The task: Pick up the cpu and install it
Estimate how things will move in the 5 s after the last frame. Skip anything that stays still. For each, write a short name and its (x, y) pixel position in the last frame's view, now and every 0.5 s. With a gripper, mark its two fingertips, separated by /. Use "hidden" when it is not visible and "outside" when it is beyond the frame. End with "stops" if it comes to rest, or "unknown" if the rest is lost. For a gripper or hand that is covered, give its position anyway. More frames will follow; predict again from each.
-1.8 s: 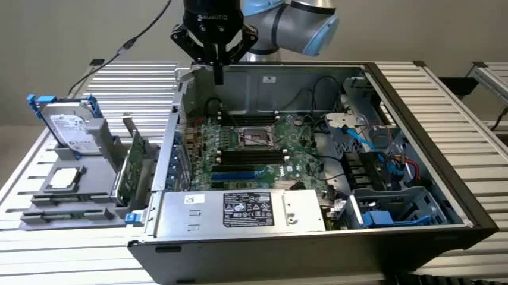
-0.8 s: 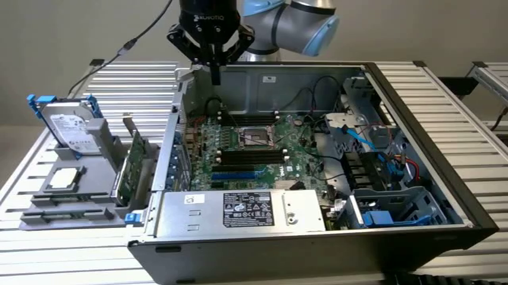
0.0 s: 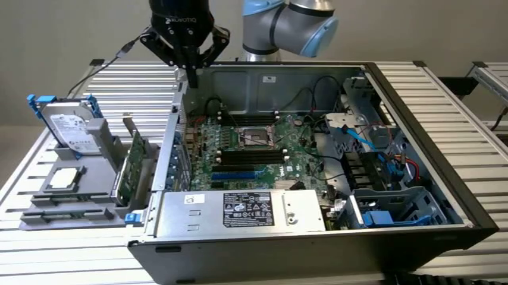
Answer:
gripper: (194, 87)/(193, 87) (180, 87)/(180, 87) (166, 89)/(166, 89) (152, 91)/(152, 91) (138, 92)/(138, 92) (124, 93)/(123, 93) (109, 94)/(109, 94) (95, 96)/(95, 96) (83, 98)/(82, 98) (72, 101)/(72, 101) (62, 103)/(62, 103)

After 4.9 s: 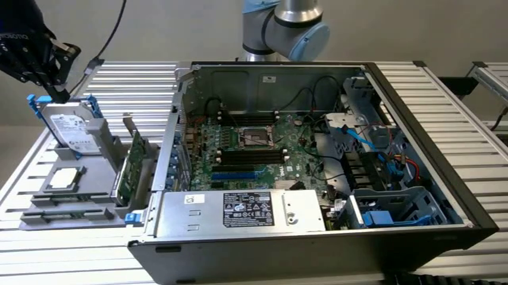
gripper: (64, 103)/(64, 103) (54, 105)/(54, 105) (45, 108)/(44, 108) (37, 111)/(36, 111) (30, 114)/(30, 114) (26, 114)/(26, 114) (26, 114)/(26, 114) (26, 114)/(26, 114) (29, 114)/(23, 114) (35, 114)/(17, 114) (38, 115)/(13, 115)

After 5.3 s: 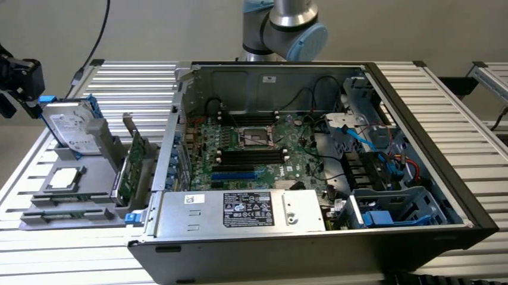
gripper: (39, 117)/(15, 117) (42, 121)/(17, 121) (44, 125)/(20, 126) (46, 128)/(22, 130) (48, 131)/(24, 134) (49, 135)/(25, 138) (52, 138)/(28, 141) (54, 141)/(31, 143) (57, 145)/(32, 146) (61, 148)/(31, 150) (63, 151)/(33, 153)

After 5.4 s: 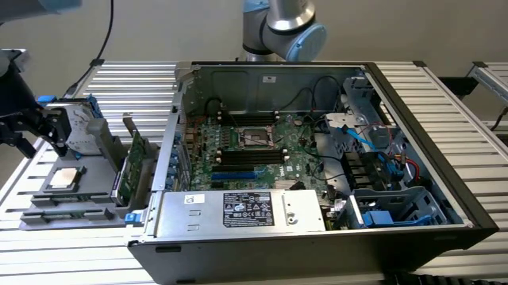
gripper: (64, 154)/(35, 156) (67, 158)/(38, 160) (68, 162)/(39, 164) (69, 168)/(40, 170) (71, 172)/(43, 174) (74, 174)/(46, 176) (76, 176)/(48, 178) stops

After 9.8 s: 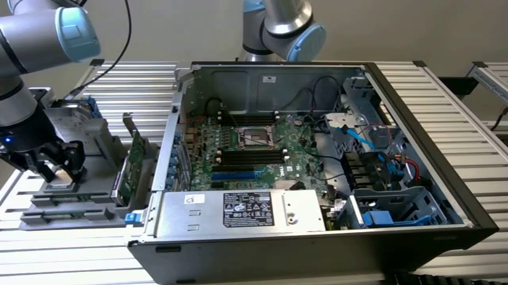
square silver CPU chip: (63, 177) (63, 177) (63, 176) (61, 175) (56, 169) (51, 163) (46, 156) (45, 147) (49, 139) (56, 129) (60, 123)
gripper: (78, 180)/(55, 181) (78, 180)/(55, 181) (77, 179)/(55, 180) (76, 177)/(53, 178) (72, 173)/(49, 174) (68, 167)/(43, 168) (62, 160)/(37, 161) (62, 152)/(36, 153) (68, 144)/(41, 144) (75, 134)/(47, 135) (82, 124)/(53, 125)

